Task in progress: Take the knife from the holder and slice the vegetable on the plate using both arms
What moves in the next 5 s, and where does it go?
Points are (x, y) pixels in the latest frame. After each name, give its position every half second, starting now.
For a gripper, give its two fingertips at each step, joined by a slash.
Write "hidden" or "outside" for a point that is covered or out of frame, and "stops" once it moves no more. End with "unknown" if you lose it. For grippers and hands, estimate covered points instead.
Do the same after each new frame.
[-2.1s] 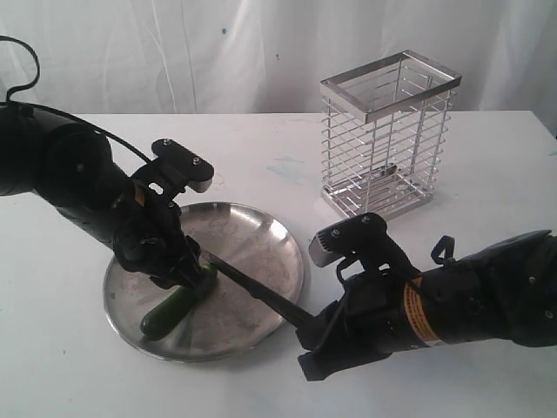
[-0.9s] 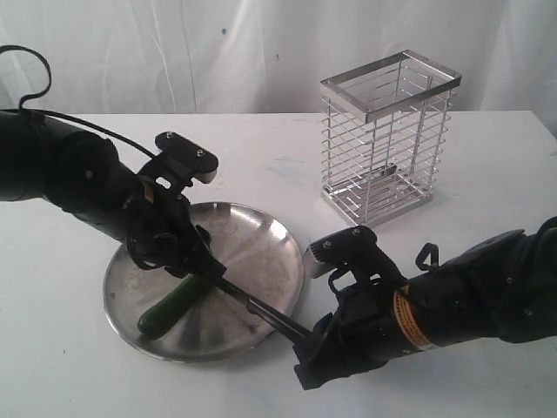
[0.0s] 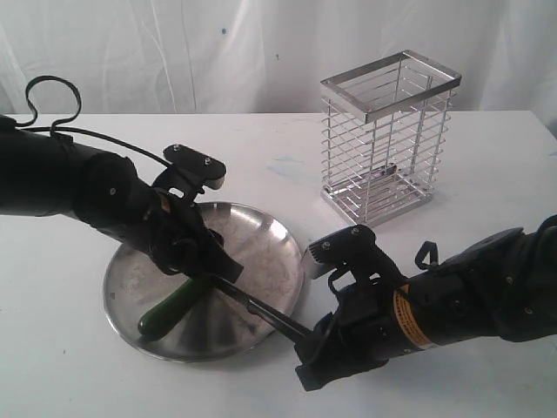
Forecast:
black knife: (261, 308) (261, 308) (264, 311) (265, 313) (265, 313) (265, 313) (265, 313) (265, 313) (262, 312) (257, 309) (244, 298)
green cucumber: (176, 302) (176, 302) (180, 302) (180, 303) (180, 303) (179, 303) (179, 303) (180, 303) (174, 297) (158, 283) (151, 277)
round steel plate: (204, 280) (204, 280) (205, 280) (205, 280) (205, 280) (205, 280) (205, 280) (206, 281) (201, 278) (189, 270) (184, 266)
robot's left gripper: (203, 254)/(233, 266) (234, 268)/(240, 271) (234, 278)/(242, 282) (192, 266)/(212, 281) (190, 262)/(210, 276) (189, 263)/(209, 276) (179, 250)/(201, 264) (186, 288)/(215, 311) (179, 271)/(207, 291) (148, 257)/(179, 272) (148, 261)/(178, 275)
robot's right gripper: (296, 355)/(308, 345) (296, 355)/(308, 345) (299, 356)/(311, 347) (301, 366)/(313, 357) (300, 366)/(312, 357) (300, 366)/(312, 357) (301, 365)/(313, 357) (301, 366)/(313, 357) (300, 366)/(313, 357) (297, 363)/(310, 355) (282, 329)/(295, 321)

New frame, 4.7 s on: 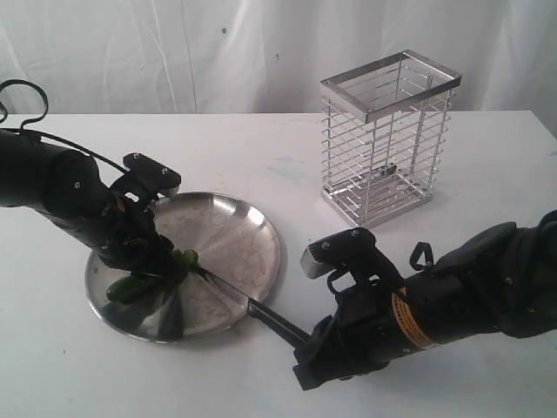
black knife: (255, 307) (236, 291) (219, 280) (214, 286) (221, 276) (221, 277) (214, 292) (204, 293) (197, 294) stops
green cucumber: (151, 277) (151, 277) (151, 277) (151, 277) (151, 277) (150, 278) (145, 282) (138, 287) (132, 290) stops
round steel plate: (184, 266) (184, 266) (184, 266) (184, 266) (184, 266) (184, 266) (182, 267) (177, 270) (172, 273) stops
robot's left gripper: (149, 258)/(179, 272) (147, 263)/(178, 276) (146, 266)/(176, 280) (139, 241)/(172, 255) (139, 239)/(171, 253) (139, 239)/(171, 253) (141, 237)/(173, 250) (142, 235)/(175, 248) (154, 235)/(173, 243) (158, 230)/(172, 235) (155, 251)/(174, 258)
robot's right gripper: (296, 361)/(308, 353) (279, 336)/(291, 329) (253, 321)/(266, 314) (243, 330)/(257, 323) (251, 321)/(264, 315) (249, 330)/(263, 324) (238, 339)/(252, 333) (225, 345)/(239, 339) stops

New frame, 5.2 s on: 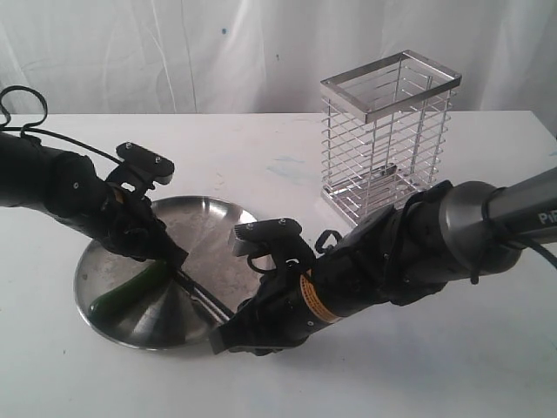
black knife: (197, 294) (203, 283) (203, 265) (195, 252) (200, 248) (209, 247) (214, 264) (213, 272) stops
green cucumber: (132, 290) (133, 290) (130, 292) (133, 286) (143, 276) (148, 272) stops
small cucumber slice: hidden (181, 253) (181, 235) (186, 215) (203, 211) (194, 211) (198, 211) (198, 211) (206, 209) stops
robot's left gripper: (156, 254)/(174, 261) (146, 260)/(165, 268) (141, 231)/(161, 239) (116, 283)/(145, 300) (141, 269)/(163, 277) (144, 263)/(173, 271) (134, 222)/(164, 232) stops
robot's right gripper: (225, 344)/(239, 338) (233, 335)/(247, 329) (231, 305)/(245, 299) (221, 303)/(236, 297) (227, 297)/(241, 291) (234, 291)/(247, 284) (244, 312)/(257, 304) (246, 325)/(259, 317) stops

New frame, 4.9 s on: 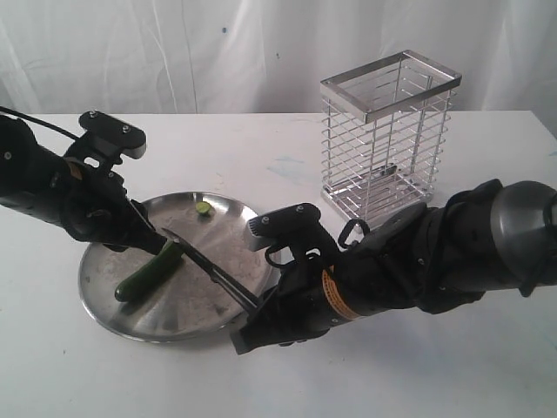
robot's left gripper: (132, 225)/(162, 236) (131, 226)/(161, 237) (137, 222)/(167, 231) (139, 220)/(170, 227) (170, 223)/(197, 230) (182, 224)/(207, 231) (183, 220)/(208, 226) (183, 221)/(208, 228) (186, 234)/(211, 240) (185, 231)/(210, 238) (167, 207)/(192, 215)

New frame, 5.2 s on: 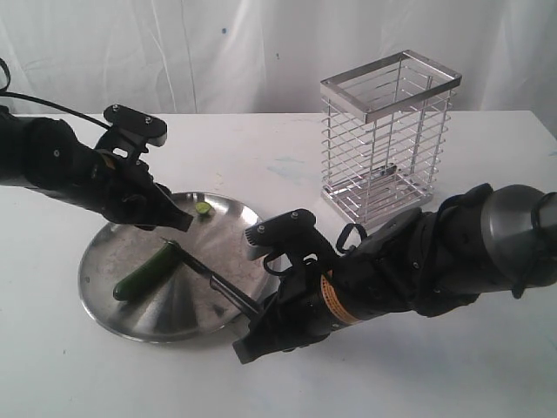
black knife: (216, 282) (216, 282) (216, 282) (216, 282) (216, 282) (218, 280) (219, 279) (219, 279) (220, 277) (222, 271) (216, 270)
robot's left gripper: (161, 208)/(186, 215) (162, 228)/(186, 235) (163, 225)/(187, 233) (153, 222)/(177, 229) (155, 239)/(178, 246) (151, 215)/(175, 223) (151, 216)/(175, 223) (152, 222)/(175, 229) (149, 211)/(173, 219) (130, 217)/(155, 224) (110, 217)/(136, 221)

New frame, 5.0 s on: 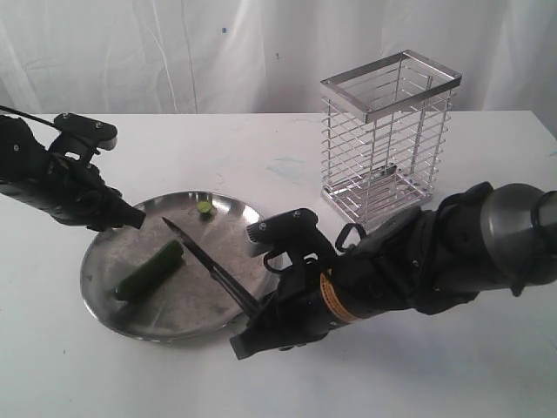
black knife: (216, 270) (205, 259) (203, 268) (205, 267) (198, 274) (204, 272) (205, 272) (202, 279) (196, 282) (190, 281) (190, 279)
green cucumber: (148, 272) (148, 272) (148, 272) (148, 272) (148, 272) (148, 272) (148, 272) (146, 271) (141, 270) (136, 270) (134, 273)
robot's left gripper: (110, 217)/(136, 221) (118, 206)/(144, 209) (141, 198)/(167, 203) (141, 200)/(167, 205) (141, 201)/(167, 206) (142, 209)/(167, 214) (144, 212)/(169, 217) (144, 212)/(169, 217) (157, 216)/(182, 221) (162, 222)/(187, 228) (151, 232)/(183, 243)
robot's right gripper: (250, 332)/(263, 324) (234, 317)/(248, 311) (232, 329)/(246, 322) (233, 327)/(247, 321) (227, 336)/(241, 329) (232, 330)/(246, 323) (228, 334)/(241, 328) (232, 336)/(246, 330) (223, 351)/(237, 346) (213, 343)/(228, 338) (216, 335)/(230, 329)

